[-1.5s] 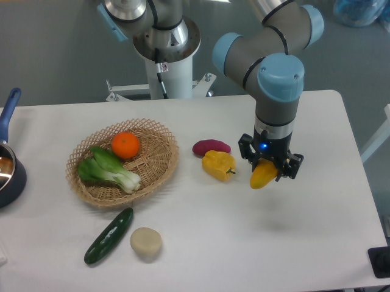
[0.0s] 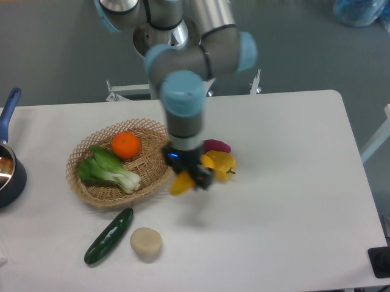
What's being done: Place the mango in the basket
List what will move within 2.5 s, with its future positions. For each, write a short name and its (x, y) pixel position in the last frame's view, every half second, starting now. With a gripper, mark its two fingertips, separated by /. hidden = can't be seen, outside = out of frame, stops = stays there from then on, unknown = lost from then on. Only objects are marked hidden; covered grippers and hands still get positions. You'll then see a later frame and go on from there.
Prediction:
yellow mango: (191, 175) (155, 159) (146, 156) stops
gripper: (201, 192)/(196, 189) (147, 165)/(142, 160) (152, 164)/(135, 143) (157, 165)/(138, 145) (196, 168)/(170, 152) (241, 169)/(209, 156)

